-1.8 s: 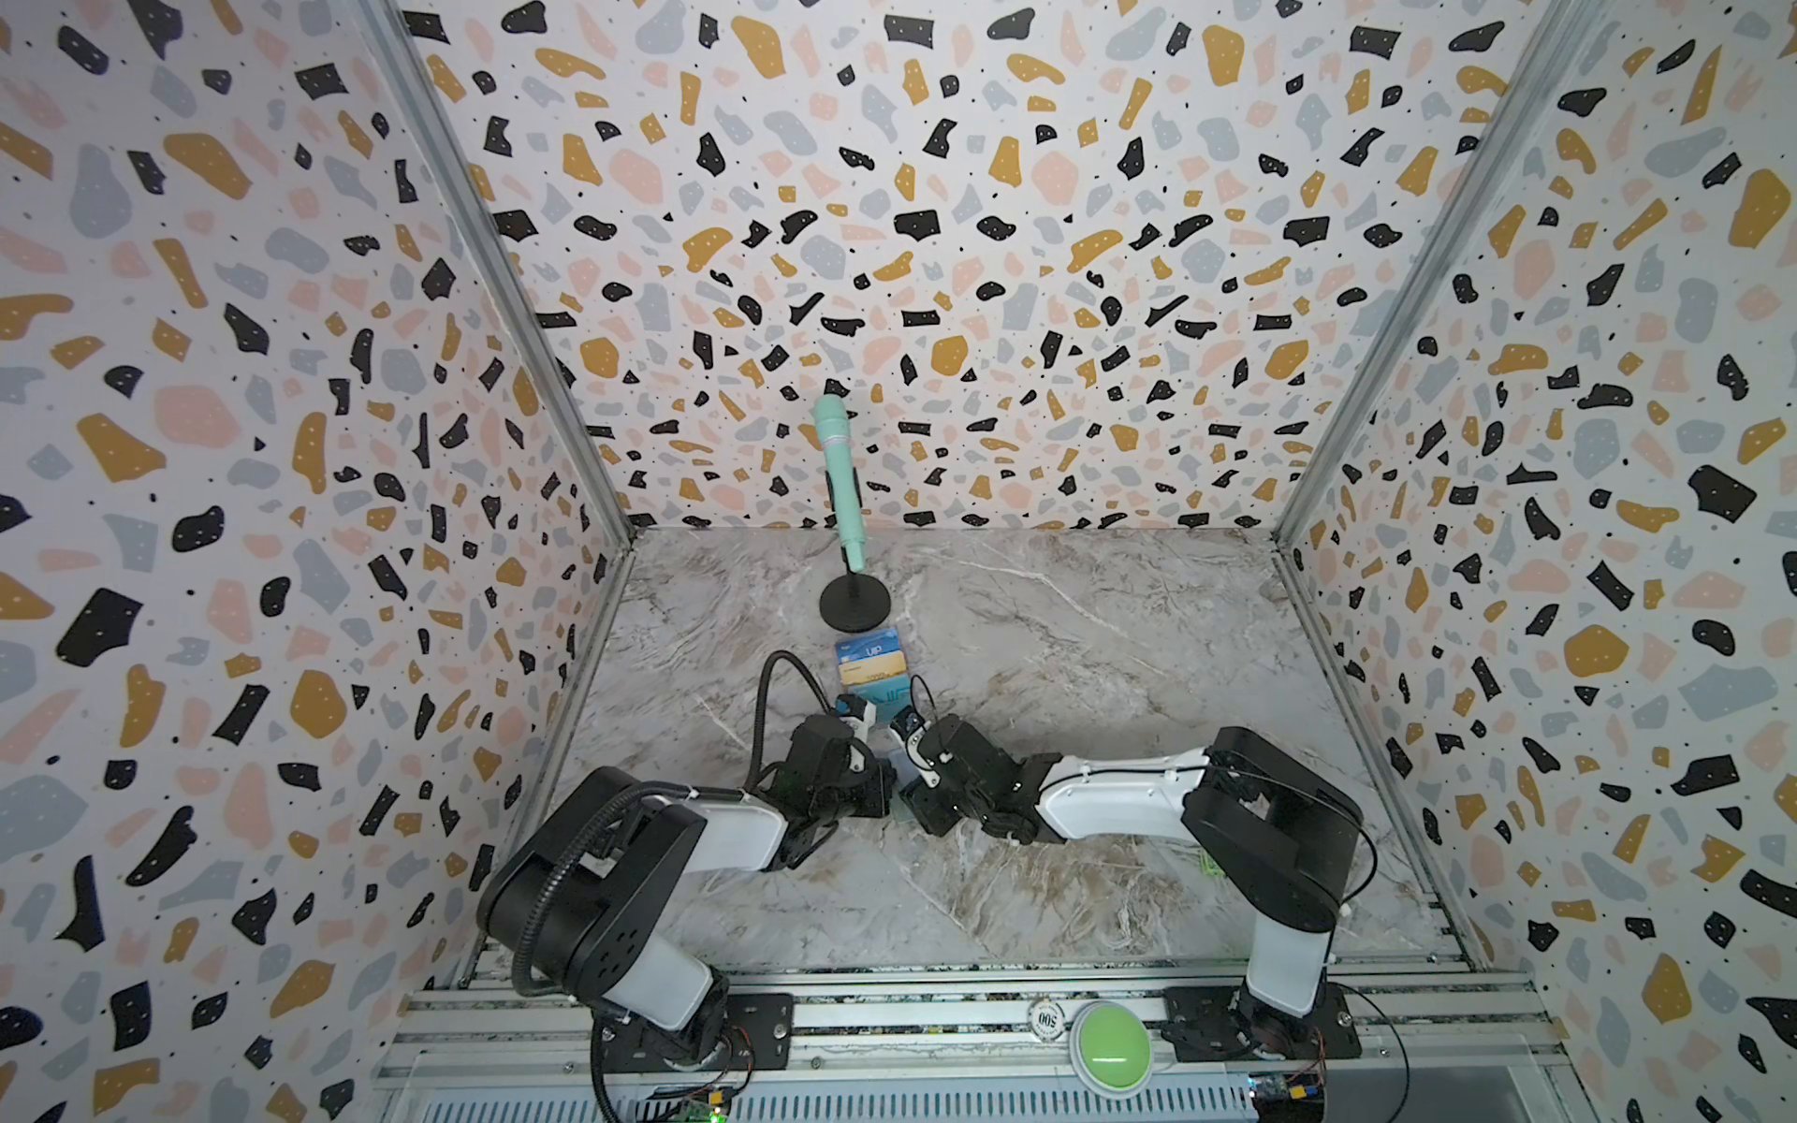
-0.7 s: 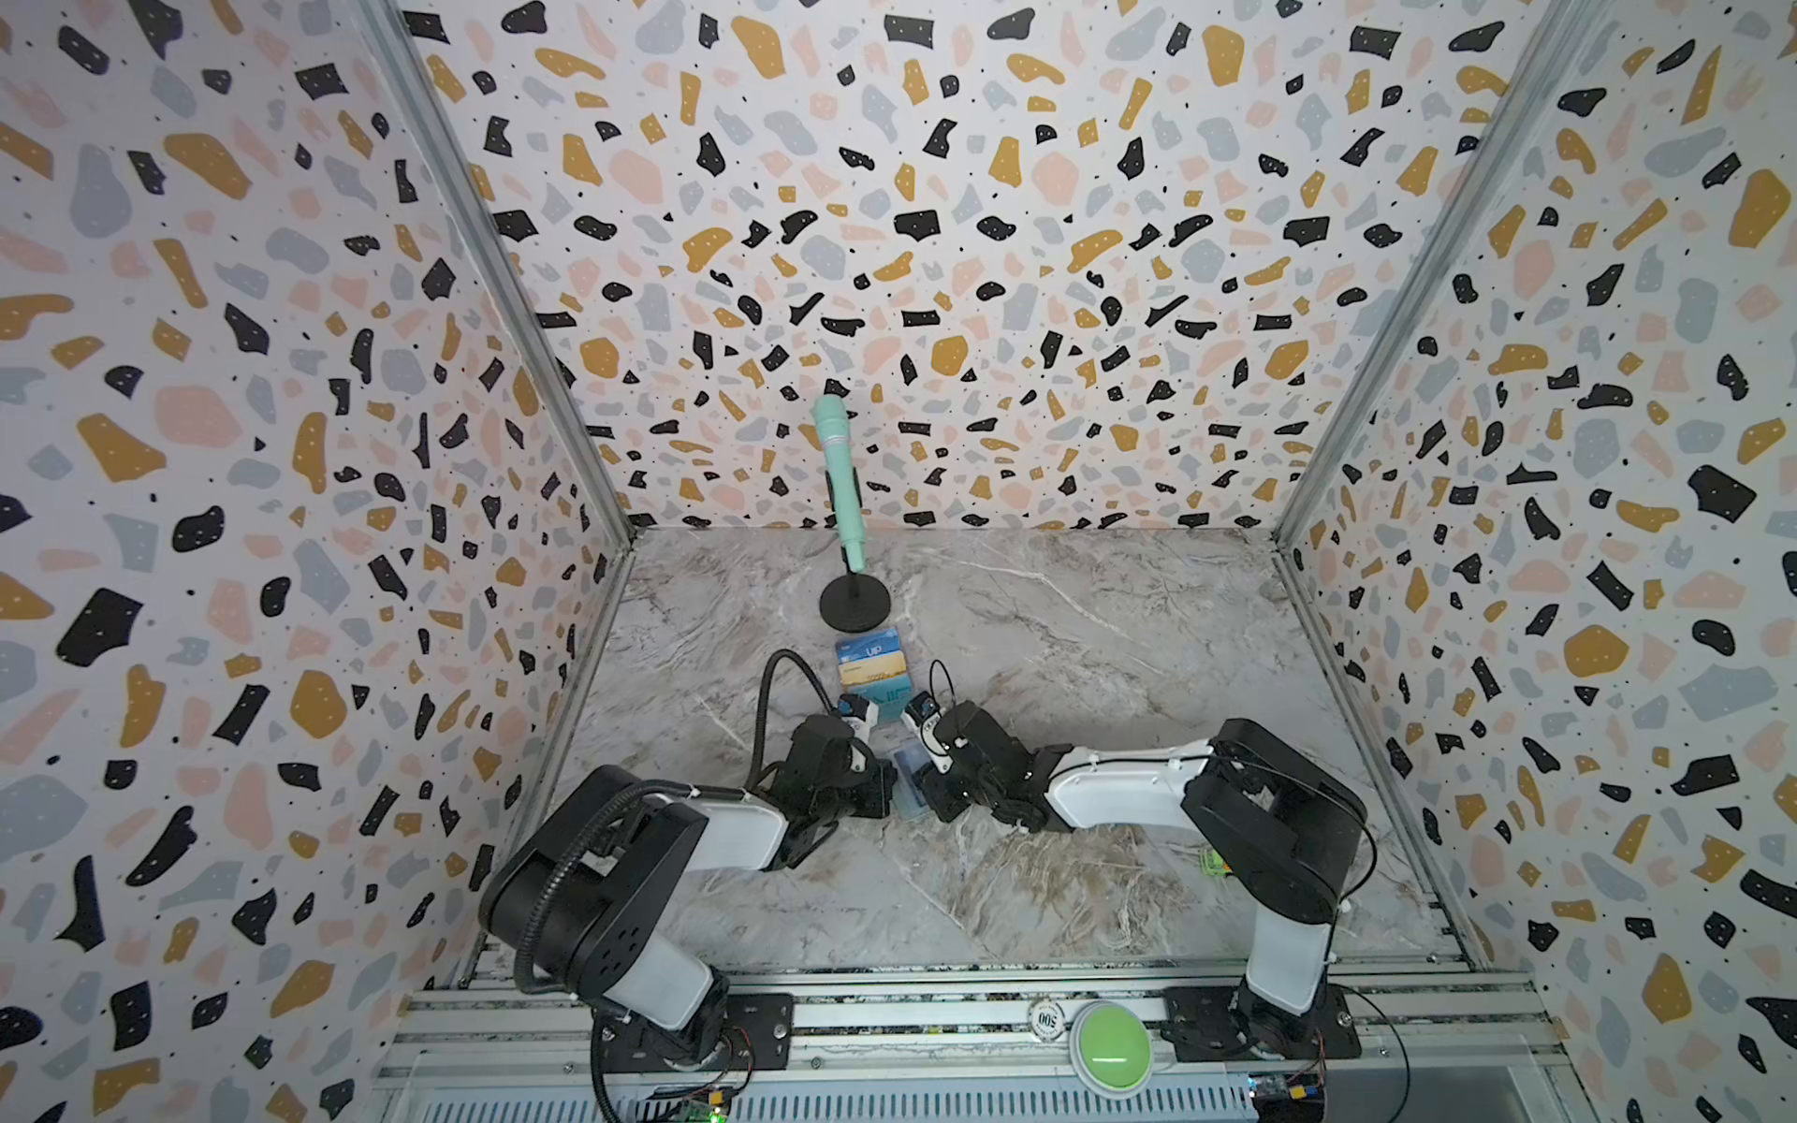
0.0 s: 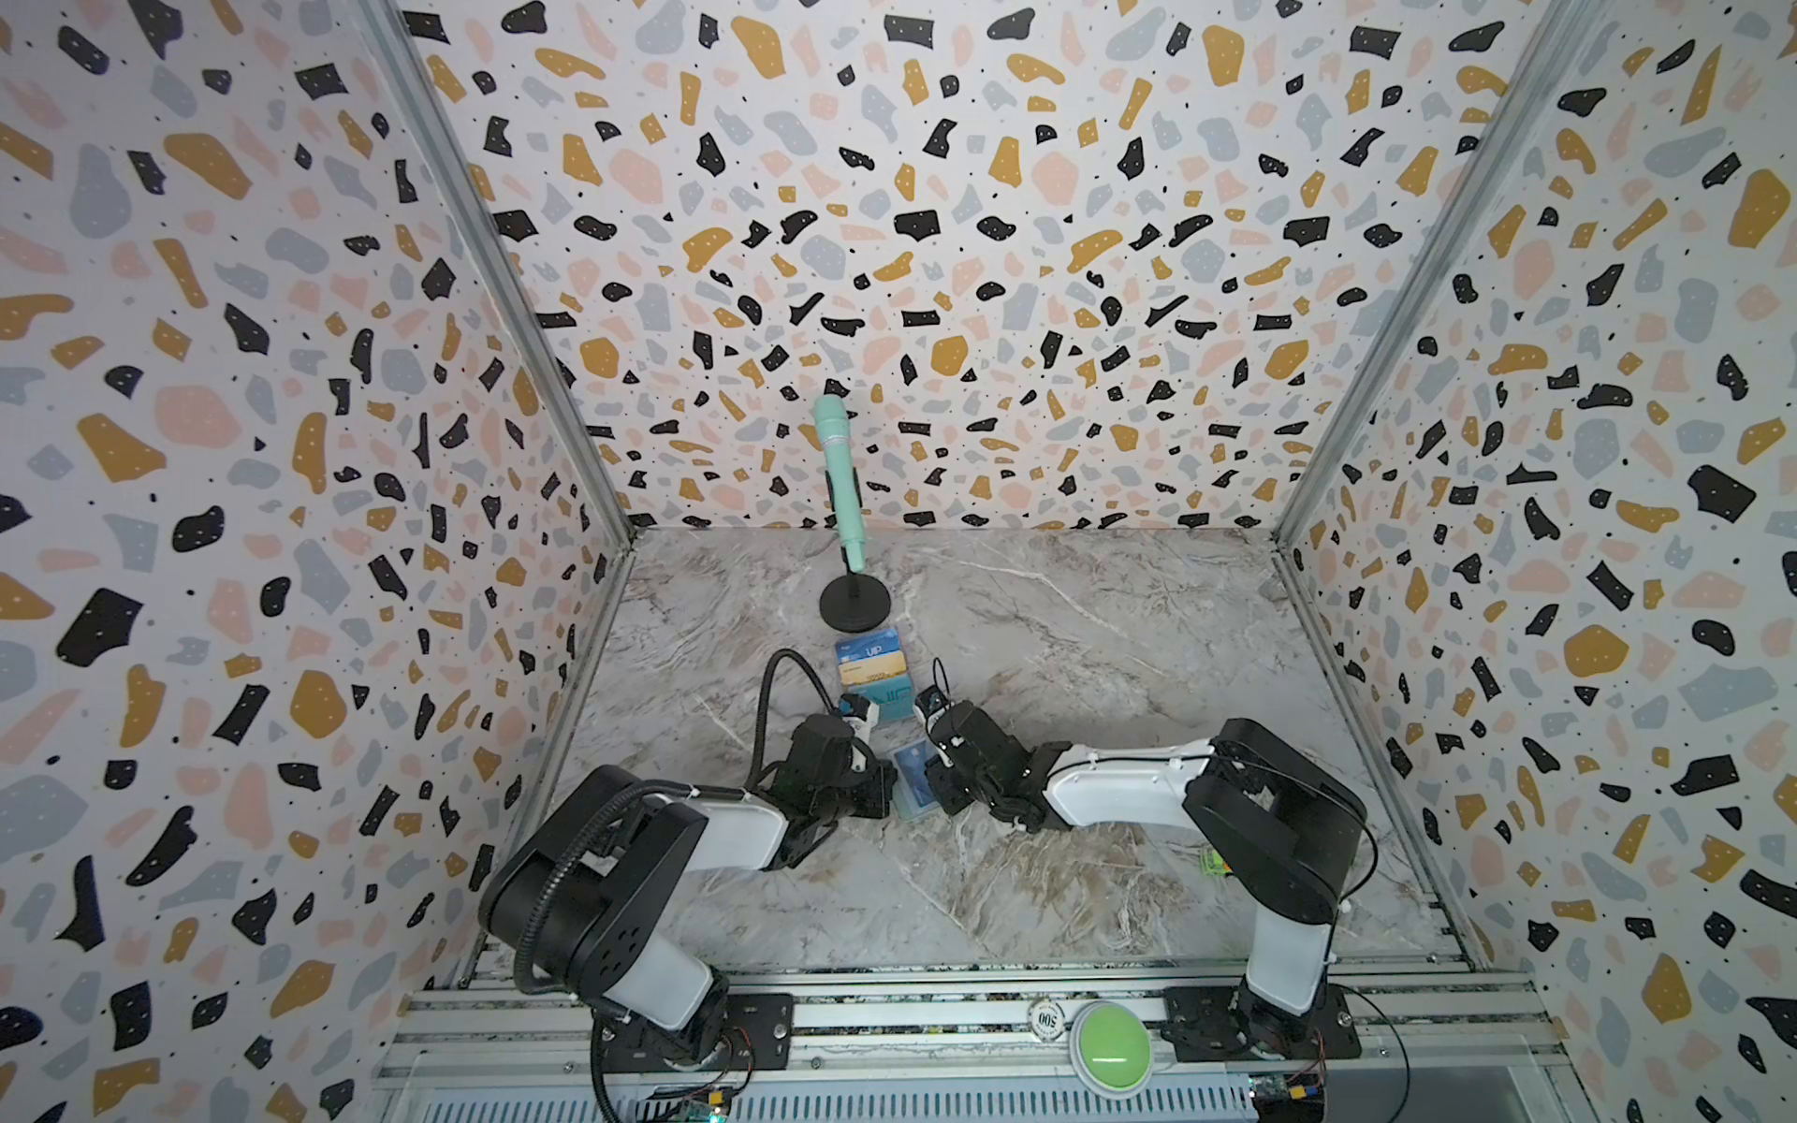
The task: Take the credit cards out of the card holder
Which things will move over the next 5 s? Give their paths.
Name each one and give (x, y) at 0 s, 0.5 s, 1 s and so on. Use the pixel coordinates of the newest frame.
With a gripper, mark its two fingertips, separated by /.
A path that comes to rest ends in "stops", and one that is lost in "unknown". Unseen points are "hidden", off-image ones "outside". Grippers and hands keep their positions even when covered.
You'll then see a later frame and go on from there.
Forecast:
robot's right gripper: (930, 763)/(950, 751) (943, 759)/(963, 747) (962, 749)/(984, 738) (977, 743)/(999, 733) (960, 743)/(984, 730) (943, 767)/(961, 756) (940, 776)/(957, 768) (941, 790)/(956, 783) (948, 771)/(966, 766) (940, 766)/(957, 763) (937, 762)/(950, 761)

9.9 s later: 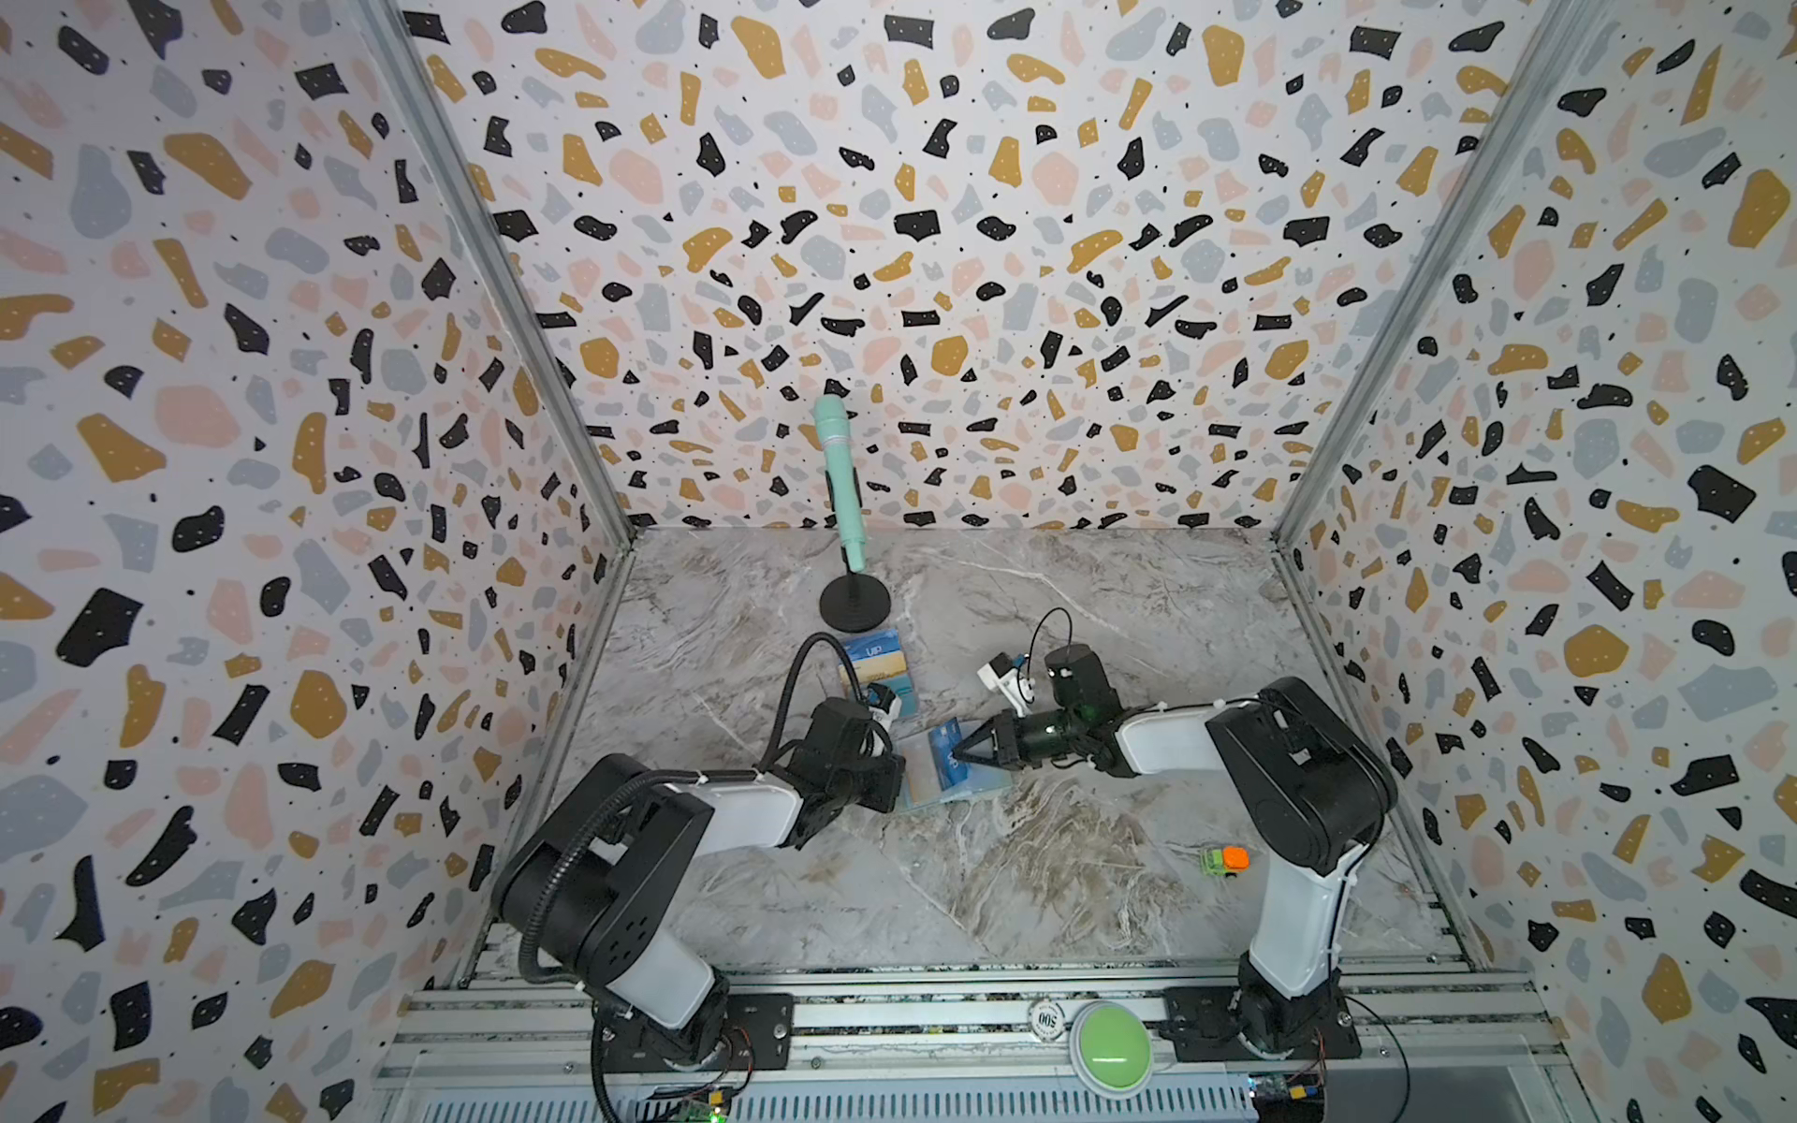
blue VIP credit card: (949, 752) (957, 744) (970, 736) (983, 727) (985, 736) (971, 766) (956, 777) (952, 780) (954, 778) (957, 771) (950, 751)
robot's left gripper: (898, 768)/(899, 769) (898, 768)/(899, 768) (883, 761)/(898, 766) (880, 737)/(912, 751) (899, 724)/(932, 746) (911, 726)/(940, 752) (926, 730)/(948, 756) (938, 736)/(949, 753) (946, 745)/(952, 757) stops
robot's right gripper: (955, 750)/(957, 751) (966, 742)/(966, 743) (975, 730)/(975, 730) (991, 730)/(991, 730) (995, 740)/(995, 740) (980, 768)/(980, 768) (963, 774)/(963, 773) (958, 777)/(958, 777) (962, 774)/(962, 773) (968, 764)/(968, 764) (973, 758)/(972, 745)

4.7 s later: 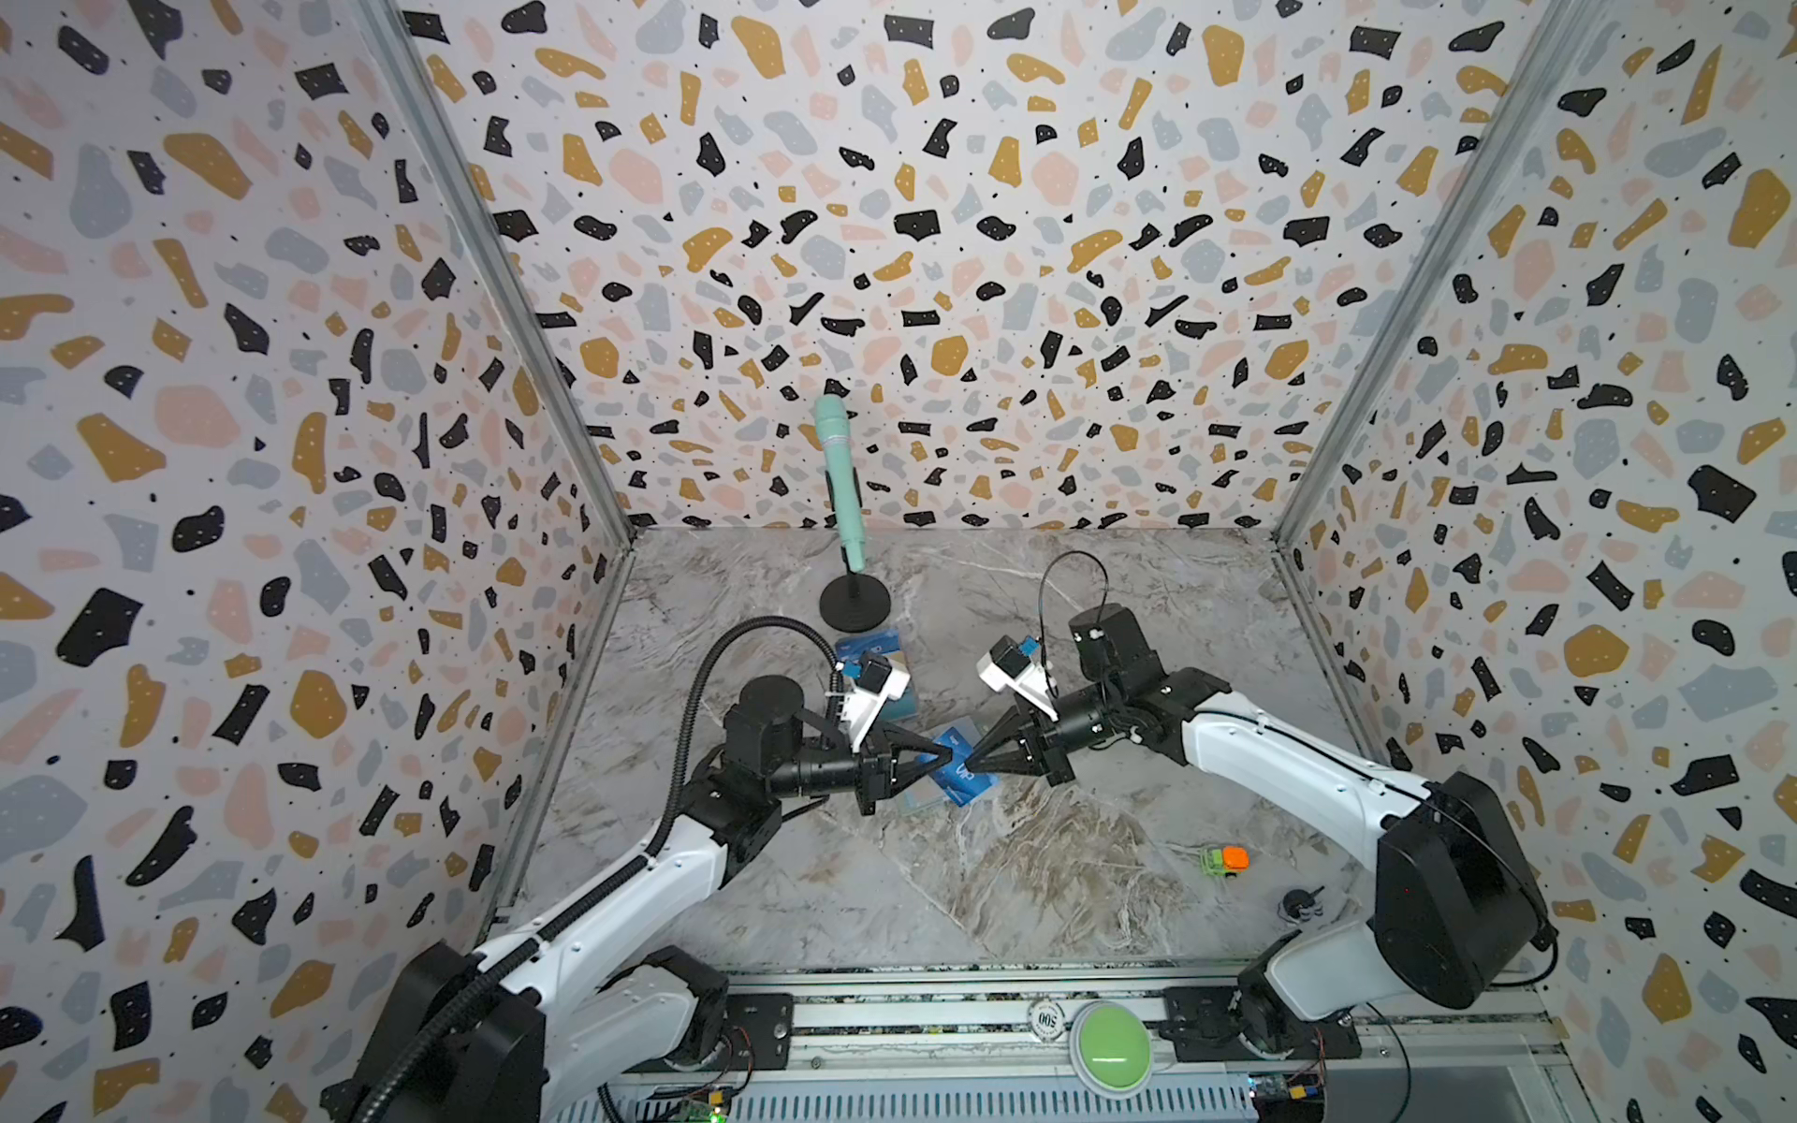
blue VIP credit card: (957, 766) (944, 738) (931, 709) (924, 685) (929, 685) (933, 686) (940, 689) (954, 705) (959, 747) (953, 774) (949, 780)
robot's left gripper: (950, 753)/(950, 754) (948, 747)/(948, 747) (917, 699)/(917, 700) (903, 675)/(903, 675) (910, 678)/(910, 678) (910, 681)/(910, 681) (910, 681)/(915, 687) (913, 657)/(933, 674) (937, 702)/(952, 727) (947, 744)/(953, 763) (945, 773)/(948, 783)
robot's right gripper: (968, 763)/(967, 762) (982, 755)/(981, 735) (984, 742)/(985, 716) (961, 722)/(957, 701) (954, 708)/(951, 697) (952, 704)/(950, 699) (950, 703)/(949, 703) (973, 714)/(973, 713) (984, 753)/(984, 752) (976, 779)/(976, 779) (972, 778)/(972, 778)

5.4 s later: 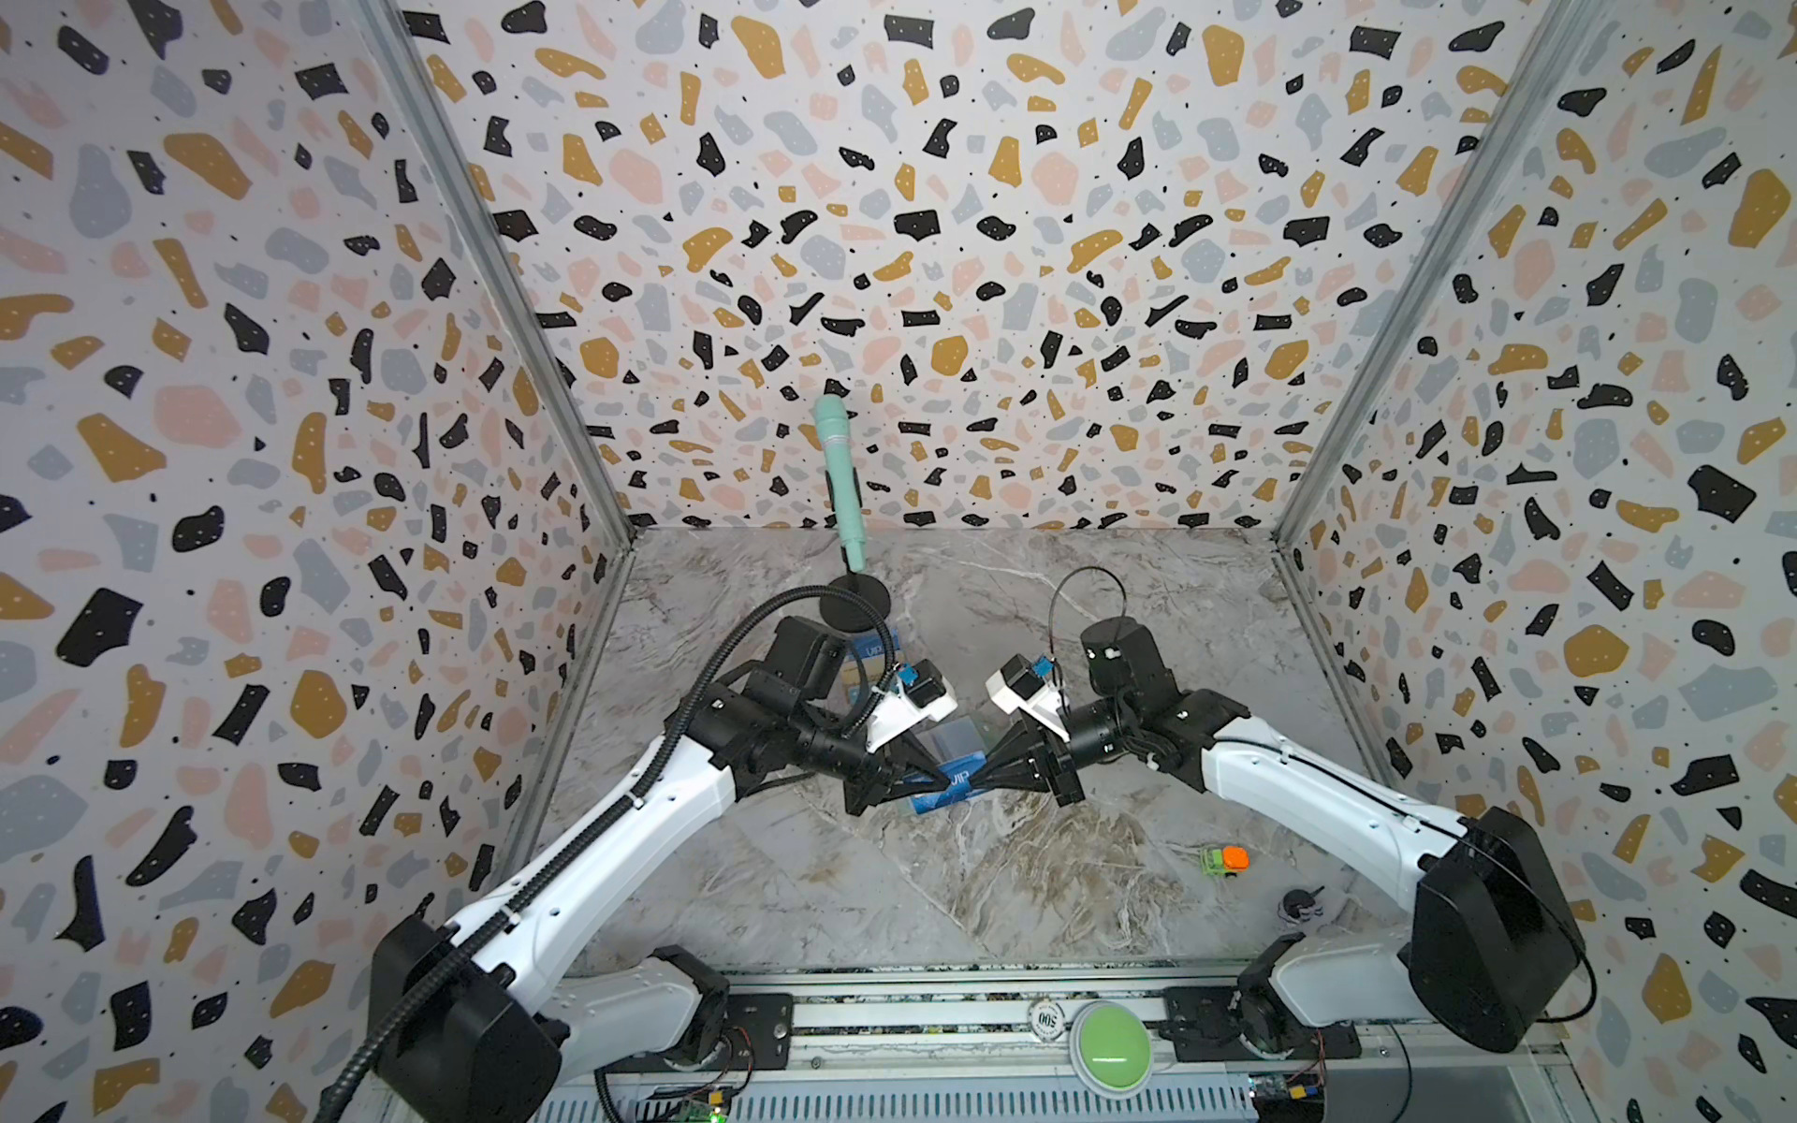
blue VIP credit card: (949, 780) (946, 773) (943, 766) (910, 696) (890, 651) (884, 639) stops
robot's left gripper: (945, 776)/(947, 784) (946, 780)/(946, 781) (942, 761)/(943, 762) (904, 699)/(905, 700) (879, 657)/(879, 658) (882, 656)/(882, 657) (878, 644)/(878, 645) stops
robot's right gripper: (970, 783)/(970, 782) (968, 784)/(968, 783) (970, 779)/(969, 751) (997, 752)/(1006, 719) (1017, 729)/(1040, 693) stops

